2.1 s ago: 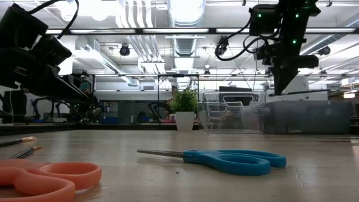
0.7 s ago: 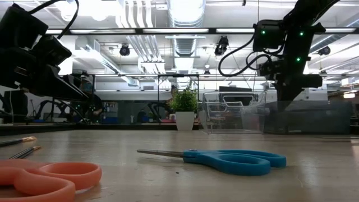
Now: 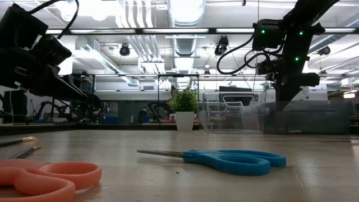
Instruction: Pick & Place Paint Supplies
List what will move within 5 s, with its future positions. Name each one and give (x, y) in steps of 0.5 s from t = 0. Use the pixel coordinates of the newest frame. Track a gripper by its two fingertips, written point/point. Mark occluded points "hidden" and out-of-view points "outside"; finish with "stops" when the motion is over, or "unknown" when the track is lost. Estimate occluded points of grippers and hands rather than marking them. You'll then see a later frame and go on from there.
robot's right gripper: (278, 111)/(278, 111) (278, 111)/(278, 111) (279, 112)/(276, 110) (272, 96)/(270, 94) (260, 62)/(259, 63) (240, 30)/(239, 36) (241, 22)/(240, 28) (242, 32)/(242, 37) stops

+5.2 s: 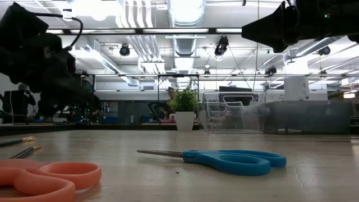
black paintbrush: (8, 143) (8, 143) (8, 143) (8, 143) (8, 143) (8, 143) (8, 143) (9, 143) (11, 141) (23, 130) (76, 103)
robot's left gripper: (86, 101)/(86, 93) (80, 85)/(84, 77) (27, 120)/(40, 113) (14, 140)/(28, 133) (25, 139)/(38, 134) (25, 140)/(38, 136) (33, 143)/(38, 142) (35, 143)/(37, 142) (42, 139)/(45, 138) (54, 125)/(57, 124) (103, 97)/(105, 95)

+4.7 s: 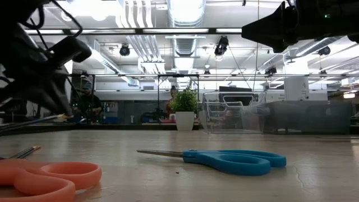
black paintbrush: (31, 123) (105, 90) (175, 97) (229, 94) (237, 124) (232, 134) (227, 138) (224, 140) (222, 140) (225, 142) (226, 142)
robot's left gripper: (69, 116)/(72, 114) (126, 84)/(128, 82) (177, 92)/(178, 90) (220, 86)/(222, 84) (218, 118)/(220, 116) (213, 126)/(215, 124) (209, 131)/(211, 129) (203, 137)/(205, 135) (203, 137)/(205, 136) (200, 140)/(209, 132) (203, 113)/(212, 104)

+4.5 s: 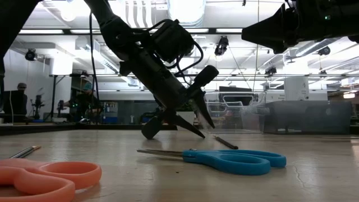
robot's left gripper: (200, 140)/(209, 132) (203, 113)/(212, 104) (200, 72)/(207, 63) (176, 64)/(181, 58) (149, 67)/(150, 62) (141, 68)/(142, 63) (141, 72)/(141, 66) (141, 72)/(141, 66) (139, 77)/(139, 72) (126, 101)/(127, 98) (116, 113)/(116, 111)

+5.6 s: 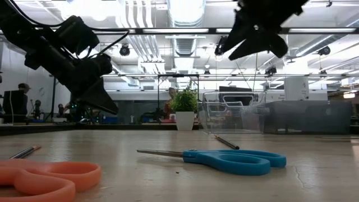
black paintbrush: (227, 142) (227, 142) (227, 142) (227, 142) (227, 142) (232, 142) (243, 142) (259, 141) (278, 104) (297, 66) (314, 50)
robot's right gripper: (224, 51)/(230, 58) (207, 87)/(217, 89) (209, 114)/(220, 113) (214, 131)/(225, 129) (215, 136)/(225, 134) (216, 138)/(226, 136) (220, 138)/(220, 138) (220, 137)/(220, 137) (213, 113)/(213, 113) (225, 71)/(225, 71) (276, 51)/(276, 51)

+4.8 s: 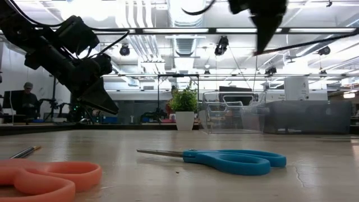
black paintbrush: (309, 43) (323, 60) (309, 82) (301, 97) (299, 111) (299, 126) (299, 130) stops
robot's right gripper: (258, 54)/(258, 54) (291, 64)/(291, 64) (280, 89)/(280, 89) (271, 100)/(271, 100) (278, 114)/(278, 114) (272, 113)/(272, 113) (274, 116)/(273, 115) (272, 114)/(270, 112) (262, 92)/(260, 90) (249, 63)/(250, 64) (263, 72)/(262, 75)

